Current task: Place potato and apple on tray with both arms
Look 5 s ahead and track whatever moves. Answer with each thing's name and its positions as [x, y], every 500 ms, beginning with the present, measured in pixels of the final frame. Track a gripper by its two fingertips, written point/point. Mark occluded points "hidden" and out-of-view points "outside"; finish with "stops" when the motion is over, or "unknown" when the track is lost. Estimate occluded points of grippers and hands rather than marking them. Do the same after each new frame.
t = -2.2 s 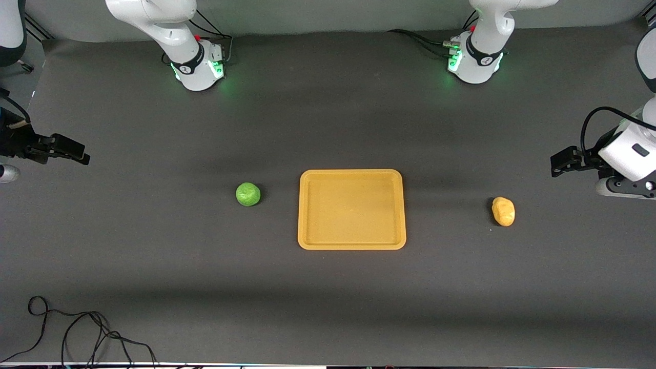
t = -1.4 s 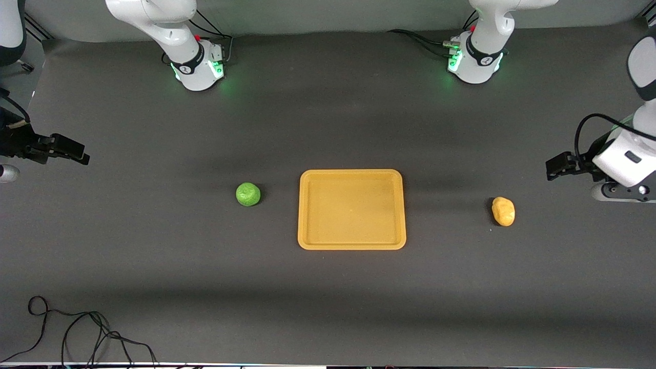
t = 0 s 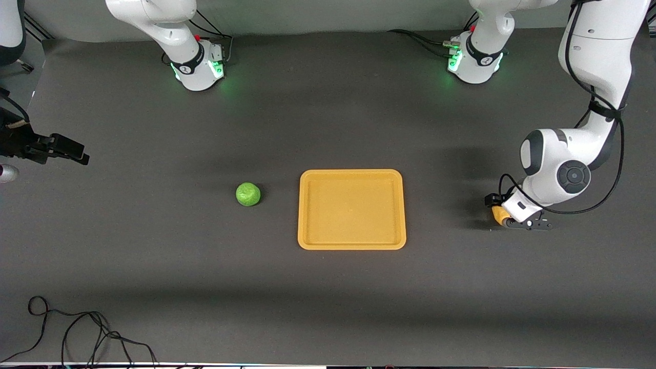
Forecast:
yellow potato: [503, 211] [497, 216] [481, 218] hidden hidden [388, 207] stops
robot's left gripper: [489, 205]/[513, 206] [496, 211]/[513, 212] [446, 210]/[465, 209] [384, 202]/[401, 200] [376, 205]/[398, 203] [396, 220]/[426, 215] [540, 215]/[577, 211] [576, 203]/[615, 201] [576, 196]/[619, 195] [571, 193]/[614, 192] [569, 193]/[612, 192]
robot's right gripper: [48, 160]/[86, 161] [48, 160]/[86, 161] [49, 160]/[87, 161] [50, 161]/[88, 161] [50, 161]/[88, 161] [119, 153]/[158, 153] [173, 156]/[210, 156] [213, 180]/[243, 179] [227, 192]/[254, 191] [233, 197]/[257, 197] [231, 201]/[253, 201]

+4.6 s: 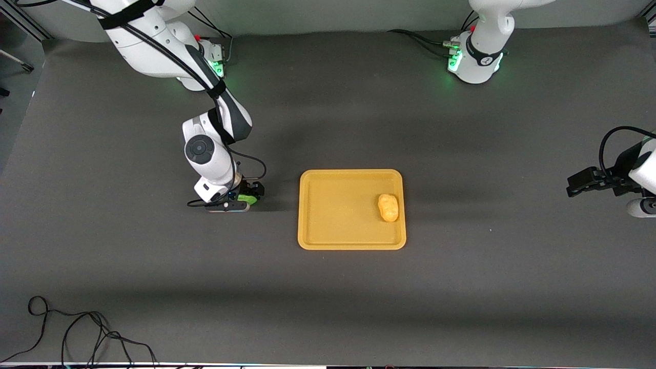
green apple: [246, 195] [239, 196] [284, 190] [330, 184] [351, 200] [348, 212] stops
robot's left gripper: [571, 193]/[613, 192] [569, 193]/[612, 192] [569, 194]/[611, 193] [564, 194]/[606, 194] [564, 183]/[606, 182] [559, 174]/[601, 174] [558, 175]/[600, 174] [556, 175]/[598, 175] stops
robot's right gripper: [234, 198]/[257, 197] [227, 200]/[250, 199] [218, 197]/[246, 196] [312, 188]/[339, 188] [340, 204]/[363, 204] [337, 214]/[358, 215] [332, 216]/[359, 218] [323, 194]/[355, 197] [234, 185]/[272, 188] [127, 168]/[166, 169] [57, 168]/[96, 168]

